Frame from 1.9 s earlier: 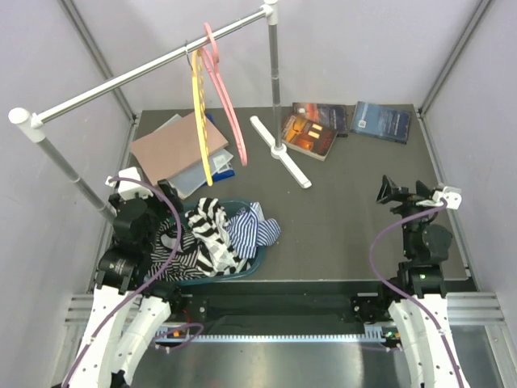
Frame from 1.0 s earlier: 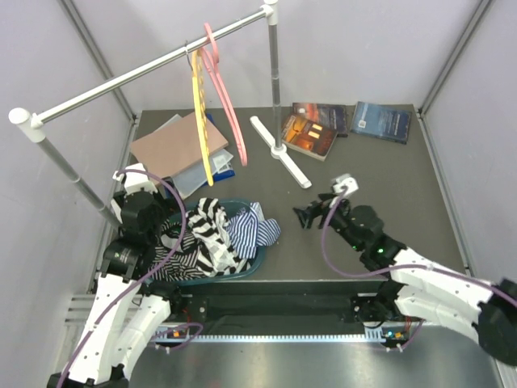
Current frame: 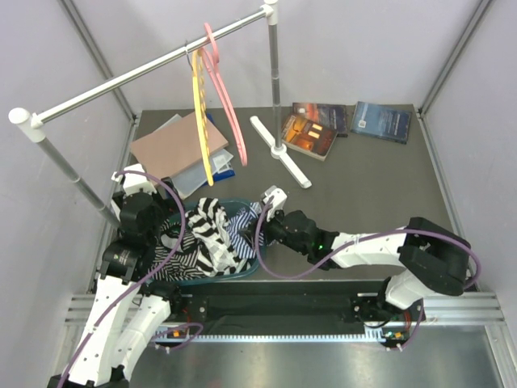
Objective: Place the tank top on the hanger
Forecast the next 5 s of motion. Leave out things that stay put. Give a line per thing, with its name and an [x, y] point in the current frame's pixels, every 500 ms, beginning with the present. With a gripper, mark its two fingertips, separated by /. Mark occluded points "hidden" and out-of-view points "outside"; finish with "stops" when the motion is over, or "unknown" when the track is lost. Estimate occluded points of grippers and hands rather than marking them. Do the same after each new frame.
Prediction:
blue and white striped tank top: [250, 230] [252, 223] [269, 214] [294, 202] [314, 183] [331, 190] [352, 195] [346, 204] [350, 201] [353, 200] [354, 199]
yellow hanger with wavy bar: [200, 111] [200, 111] [200, 111] [200, 111] [200, 111] [200, 111] [200, 111] [203, 111] [205, 110] [210, 107] [211, 104]
robot's left gripper: [144, 200]/[175, 190] [144, 200]/[175, 190] [146, 199]/[177, 190] [158, 199]/[187, 192] [179, 205]/[203, 199] [205, 207]/[229, 206] [215, 215]/[239, 218] [230, 220]/[255, 227] [251, 222]/[276, 232] [268, 227]/[293, 238] [270, 228]/[295, 238]
robot's right gripper: [239, 230]/[255, 216] [248, 216]/[248, 216] [287, 179]/[287, 179] [314, 144]/[314, 144] [336, 116]/[337, 115] [374, 128]/[374, 128] [402, 130]/[402, 130] [359, 140]/[386, 144] [302, 210]/[323, 205] [306, 231]/[326, 229] [305, 238]/[323, 236]

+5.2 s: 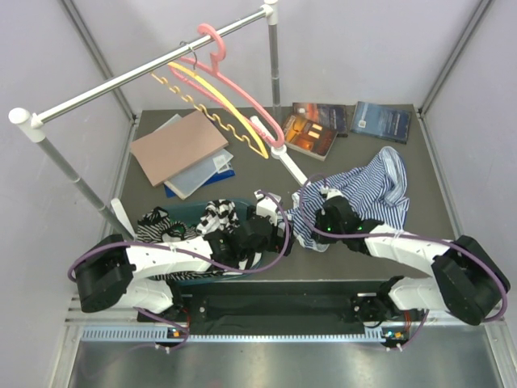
pink plastic hanger: [227, 90] [225, 87] [224, 85] [224, 85] [224, 85] [224, 85] [224, 85] [225, 86] [225, 85] [225, 83] [226, 78]
yellow hanger with wavy bar: [211, 102] [206, 98] [205, 95] [202, 94] [202, 93] [202, 93] [203, 93] [204, 94] [205, 96] [206, 97] [202, 100]
robot's right gripper: [312, 235]/[313, 235] [338, 166]/[338, 166] [376, 188]/[379, 189] [355, 196]/[382, 197] [327, 164]/[348, 148] [292, 148]/[303, 123] [271, 117]/[282, 93] [261, 104]/[273, 84] [258, 105]/[272, 91] [259, 102]/[260, 101] [258, 102]/[258, 101]

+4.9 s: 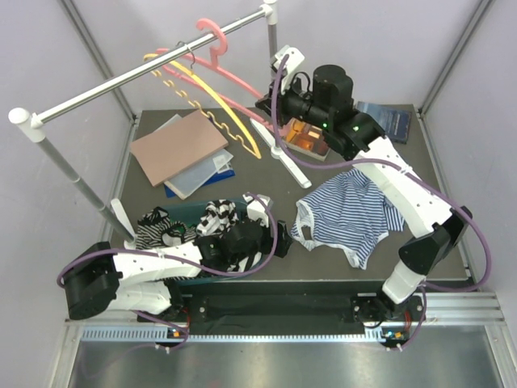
blue and white striped tank top: [354, 208] [354, 208] [354, 208] [354, 208] [354, 208] [354, 208] [355, 205] [354, 200] [352, 197] stops
pink plastic hanger: [224, 79] [241, 71] [279, 117] [321, 158] [332, 168] [334, 170] [350, 167] [361, 175] [354, 201] [349, 206] [343, 201]
yellow hanger with wavy bar: [201, 99] [207, 110] [198, 111] [199, 113] [199, 112] [198, 112] [203, 112] [205, 111] stops
robot's left gripper: [268, 231]/[292, 239] [267, 230]/[291, 238] [269, 230]/[290, 239] [295, 240]/[312, 253] [309, 238]/[322, 249] [310, 243]/[311, 244] [321, 195]/[321, 195] [296, 174]/[296, 174] [294, 168]/[294, 168] [296, 169]/[296, 169] [300, 168]/[300, 168]
robot's right gripper: [257, 103]/[257, 102] [278, 101]/[279, 100] [312, 146]/[313, 145] [352, 188]/[353, 188] [357, 195]/[358, 195] [359, 197]/[360, 197] [373, 195]/[374, 195] [401, 202]/[402, 202] [382, 222]/[383, 222] [374, 227]/[375, 226] [365, 224]/[366, 223]

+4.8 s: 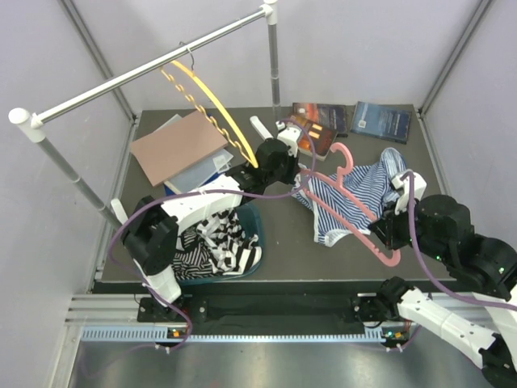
blue and white striped tank top: [352, 196] [353, 194] [352, 190] [350, 189] [345, 190] [340, 192] stops
pink plastic hanger: [347, 202] [338, 197] [338, 191] [334, 188] [328, 189] [322, 189] [320, 186] stops
yellow hanger with wavy bar: [210, 108] [208, 111] [208, 115] [208, 117] [205, 118] [204, 119] [205, 113] [203, 109] [207, 107] [200, 106] [195, 109]
robot's left gripper: [298, 169]/[298, 169] [303, 167]/[303, 167] [297, 162]/[311, 168] [294, 159]/[315, 172] [313, 161]/[331, 180] [317, 161]/[327, 170] [319, 166]/[322, 169] [325, 161]/[328, 164] [321, 159]/[325, 161] stops
robot's right gripper: [370, 224]/[371, 223] [357, 219]/[358, 219] [355, 214]/[355, 214] [350, 214]/[351, 214] [343, 213]/[344, 213] [339, 214]/[340, 213] [338, 211]/[356, 204] [325, 215]/[340, 205] [281, 237]/[297, 226] [277, 231]/[294, 229] [274, 229]/[290, 230]

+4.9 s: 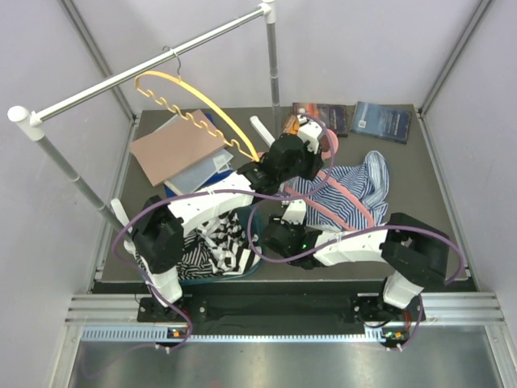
blue and white striped tank top: [338, 194] [338, 194] [338, 194] [337, 195] [336, 196] [332, 196] [329, 195] [326, 196] [326, 197] stops
pink plastic hanger: [318, 183] [316, 183] [315, 183] [308, 182] [300, 180] [294, 179] [288, 176] [286, 169] [286, 166] [287, 168] [292, 175]
yellow hanger with wavy bar: [195, 109] [195, 109] [192, 111] [173, 121] [161, 127] [140, 141] [120, 153] [120, 153] [120, 148] [113, 155] [122, 154]
robot's left gripper: [319, 161]/[322, 163] [317, 163]/[321, 165] [316, 161]/[319, 163] [305, 156]/[309, 158] [301, 160]/[304, 162] [293, 154]/[297, 157] [286, 154]/[289, 156] [283, 144]/[287, 146] [285, 141]/[289, 143] [283, 139]/[287, 141] [292, 150]/[296, 152]
robot's right gripper: [272, 230]/[289, 231] [283, 222]/[297, 224] [295, 215]/[295, 215] [303, 233]/[304, 233] [326, 236]/[326, 236] [336, 238]/[336, 238] [348, 232]/[348, 232] [355, 227]/[355, 227] [359, 227]/[359, 227] [347, 227]/[348, 227] [347, 212]/[347, 212]

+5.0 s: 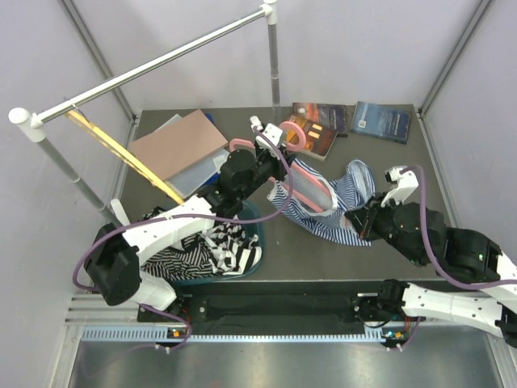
blue and white striped tank top: [325, 200] [323, 206] [322, 211] [321, 212] [321, 213] [321, 213] [321, 213] [319, 210] [310, 201] [301, 179] [294, 162]
pink plastic hanger: [292, 175] [294, 179] [297, 184] [294, 189] [290, 190] [290, 191] [293, 192] [292, 186] [278, 158] [276, 121] [275, 93]
yellow hanger with wavy bar: [122, 154] [118, 155] [108, 161] [106, 162] [103, 162] [100, 162] [103, 161] [99, 160] [108, 163] stops
robot's left gripper: [292, 150]/[296, 152] [291, 153]/[295, 156] [297, 159]/[301, 162] [294, 164]/[298, 167] [293, 167]/[297, 170] [293, 167]/[296, 170] [294, 171]/[297, 174] [281, 161]/[303, 181] [250, 167]/[276, 183] [233, 182]/[259, 196] [230, 183]/[257, 197]
robot's right gripper: [347, 212]/[347, 212] [351, 206]/[351, 206] [327, 194]/[328, 194] [309, 205]/[333, 195] [318, 224]/[341, 212] [319, 232]/[337, 222] [319, 222]/[320, 221] [320, 216]/[321, 216] [306, 181]/[307, 180] [288, 125]/[289, 124] [298, 95]/[299, 95]

